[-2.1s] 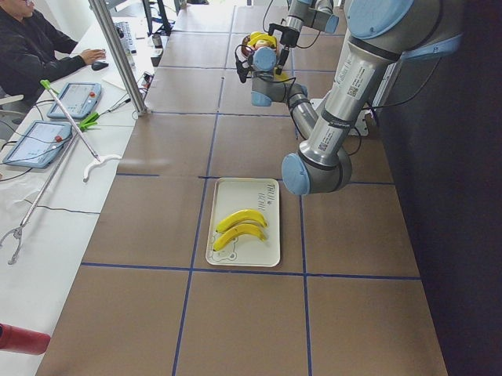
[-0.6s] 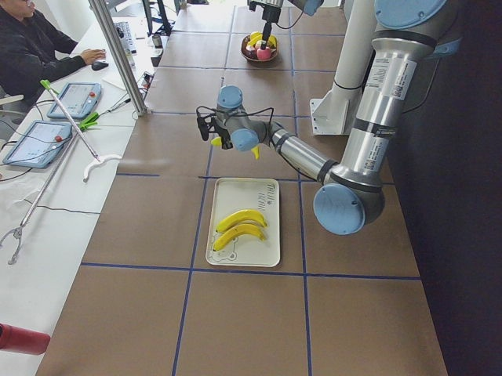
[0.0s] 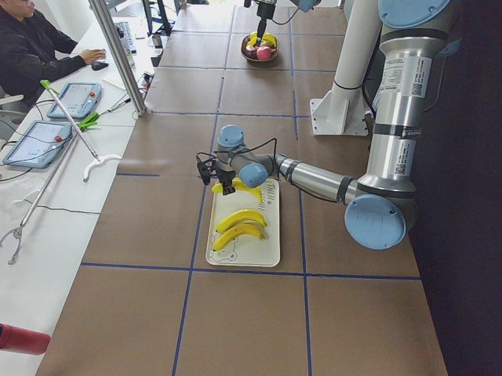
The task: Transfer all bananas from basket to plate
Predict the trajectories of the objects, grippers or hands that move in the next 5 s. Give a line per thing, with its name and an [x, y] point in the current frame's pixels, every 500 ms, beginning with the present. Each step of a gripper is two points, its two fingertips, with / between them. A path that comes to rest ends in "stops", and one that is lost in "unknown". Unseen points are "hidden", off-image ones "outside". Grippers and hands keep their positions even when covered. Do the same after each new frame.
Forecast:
yellow banana: [238, 189] [239, 199] [239, 206] stops
yellow banana: [264, 39] [264, 39] [264, 39] [264, 39] [264, 39] [264, 39] [264, 39] [263, 39] [261, 37] [254, 39] [244, 44]
robot's left gripper: [226, 196]/[223, 189] [227, 206]/[223, 197] [230, 204]/[223, 186] [232, 176]/[226, 156] [233, 167]/[227, 147] [233, 165]/[228, 146] [233, 164]/[228, 145] [234, 164]/[228, 145] [234, 164]/[228, 145] [234, 164]/[228, 144] [232, 154]/[227, 134]
robot's right gripper: [258, 47]/[259, 44] [256, 46]/[258, 43] [255, 43]/[255, 38] [260, 33]/[259, 27] [266, 29]/[269, 25] [267, 30]/[272, 29] [267, 33]/[272, 31] [268, 38]/[272, 35] [270, 39]/[272, 38] [265, 27]/[266, 27] [253, 29]/[254, 30]

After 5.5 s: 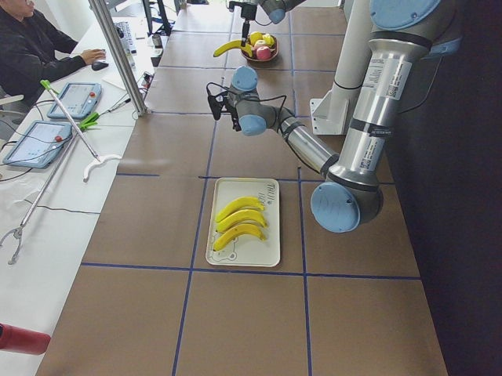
yellow banana: [233, 48] [240, 66] [249, 75] [252, 76] [253, 76] [253, 78] [247, 85] [241, 91] [236, 122] [233, 159] [235, 180]
robot's left gripper: [235, 127]/[228, 107] [243, 97]/[233, 79] [248, 86]/[237, 68] [245, 86]/[235, 69] [245, 82]/[235, 66] [245, 82]/[236, 66] [240, 78]/[237, 72] [235, 84]/[232, 78] [228, 124]/[225, 118] [230, 168]/[227, 163] [234, 188]/[230, 180]
robot's right gripper: [244, 48]/[244, 48] [250, 71]/[249, 71] [256, 78]/[255, 79] [258, 76]/[257, 77] [260, 77]/[259, 77] [261, 76]/[259, 77] [262, 74]/[260, 74] [266, 64]/[262, 65] [257, 46]/[255, 46] [252, 40]/[251, 40] [251, 40]/[250, 39]

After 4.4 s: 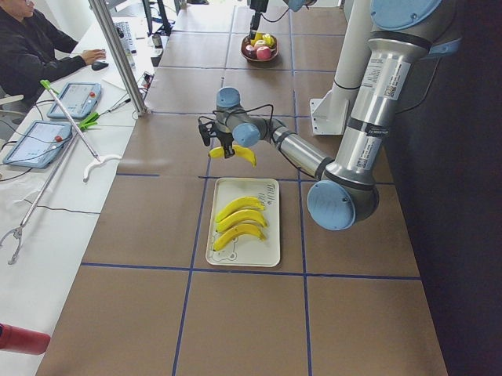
yellow banana: [233, 153] [235, 175] [236, 190] stops
robot's left gripper: [227, 157]/[225, 152] [234, 185]/[231, 179] [234, 189]/[228, 173] [221, 184]/[217, 166] [198, 208]/[203, 187] [198, 234]/[205, 209] [216, 265]/[223, 237] [228, 273]/[233, 244] stops
robot's right gripper: [253, 40]/[251, 40] [251, 40]/[250, 39] [249, 38]/[248, 36] [242, 27]/[239, 21] [237, 10]/[235, 4] [238, 3]/outside [238, 4]/outside [240, 5]/outside [246, 4]/outside [252, 2]/outside [252, 0]/outside

